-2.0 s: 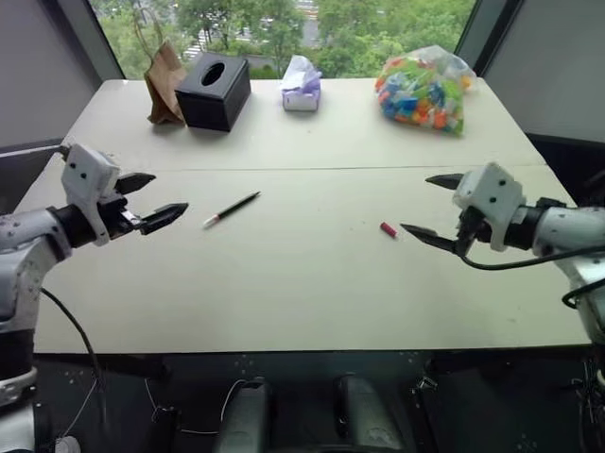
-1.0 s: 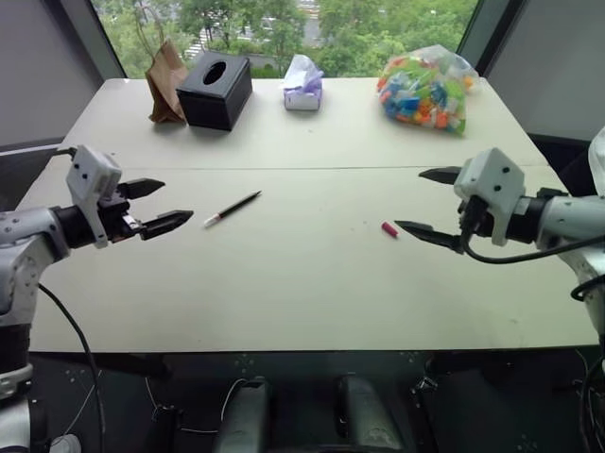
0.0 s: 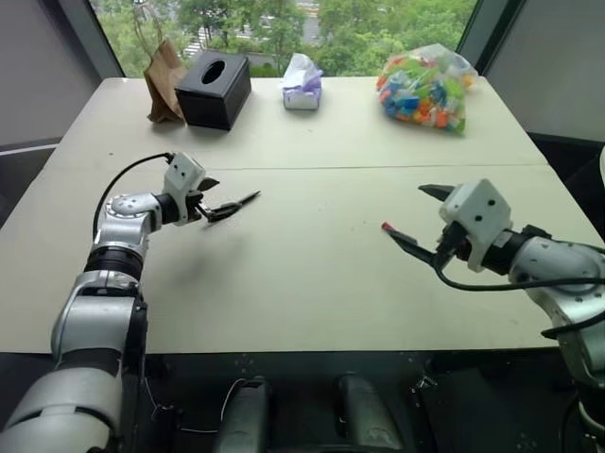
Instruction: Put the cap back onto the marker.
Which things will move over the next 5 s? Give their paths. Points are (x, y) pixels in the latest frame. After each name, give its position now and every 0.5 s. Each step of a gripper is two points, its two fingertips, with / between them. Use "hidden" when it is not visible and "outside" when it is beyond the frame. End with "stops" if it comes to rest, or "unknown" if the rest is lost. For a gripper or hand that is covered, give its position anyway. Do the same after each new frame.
black marker: (233, 209) (233, 209) (235, 209) (235, 211) (247, 220) (248, 223) (248, 224) (250, 225) (262, 228) (281, 228) (288, 228)
red marker cap: (389, 229) (389, 229) (389, 229) (389, 229) (389, 229) (389, 229) (387, 230) (384, 231) (377, 229) (358, 216) (344, 219)
left gripper: (220, 182)/(242, 205) (221, 196)/(244, 217) (235, 205)/(244, 212) (236, 206)/(242, 212) (245, 217)/(249, 223) (247, 221)/(251, 227) (247, 222)/(251, 228) (249, 223)/(253, 229) (261, 226)/(263, 232) (279, 226)/(281, 233) (286, 226)/(288, 233)
right gripper: (418, 187)/(387, 230) (423, 184)/(387, 226) (424, 182)/(389, 224) (426, 183)/(390, 224) (426, 197)/(390, 224) (409, 207)/(379, 227) (399, 220)/(376, 236) (388, 225)/(376, 235) (377, 225)/(372, 232) (355, 211)/(352, 220) (341, 214)/(338, 223)

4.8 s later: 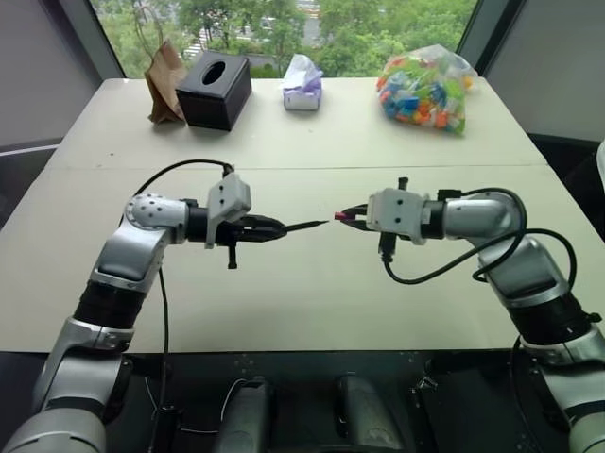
black marker: (287, 228) (288, 228) (289, 230) (291, 231) (292, 230) (293, 232) (296, 239) (293, 243) (289, 245) (286, 247) (283, 248)
red marker cap: (345, 216) (341, 223) (343, 224) (344, 225) (338, 224) (334, 227) (337, 236) (334, 241) (329, 245) (325, 248) (322, 250)
left gripper: (285, 226)/(287, 233) (286, 226)/(288, 233) (287, 228)/(289, 234) (288, 228)/(290, 235) (289, 227)/(291, 234) (290, 229)/(292, 237) (293, 235)/(294, 243) (291, 240)/(291, 247) (288, 242)/(288, 249) (285, 244)/(285, 251) (282, 244)/(282, 252)
right gripper: (342, 211)/(339, 221) (338, 218)/(337, 226) (340, 219)/(339, 228) (340, 220)/(339, 228) (334, 219)/(333, 228) (332, 223)/(331, 232) (335, 233)/(334, 241) (331, 237)/(330, 246) (327, 241)/(325, 250) (324, 244)/(322, 253) (322, 245)/(318, 255)

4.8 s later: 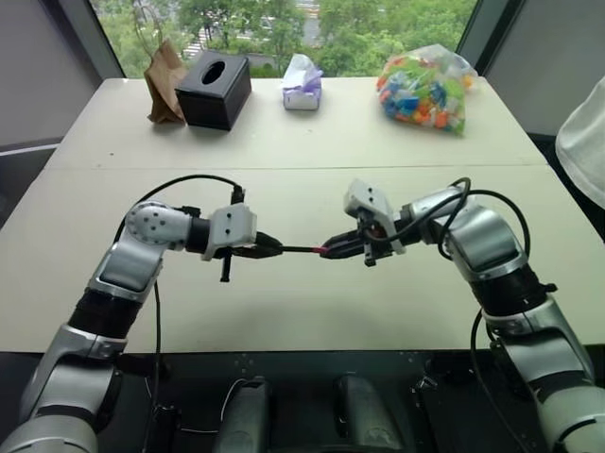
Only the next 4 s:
black marker: (284, 248) (282, 248) (280, 248) (280, 251) (279, 251) (264, 243) (207, 237) (173, 242) (162, 252)
red marker cap: (322, 250) (321, 250) (319, 250) (317, 254) (316, 254) (298, 238) (228, 217) (185, 216) (172, 227)
left gripper: (283, 244)/(283, 252) (281, 244)/(281, 251) (280, 244)/(279, 252) (281, 247)/(281, 254) (280, 248)/(279, 255) (263, 241)/(264, 247) (203, 239)/(208, 243) (160, 244)/(186, 247) (138, 250)/(187, 254)
right gripper: (322, 245)/(320, 255) (321, 245)/(317, 255) (319, 246)/(315, 255) (318, 249)/(314, 259) (316, 249)/(313, 259) (318, 232)/(318, 265) (340, 195)/(331, 228) (346, 182)/(333, 217) (349, 185)/(335, 220)

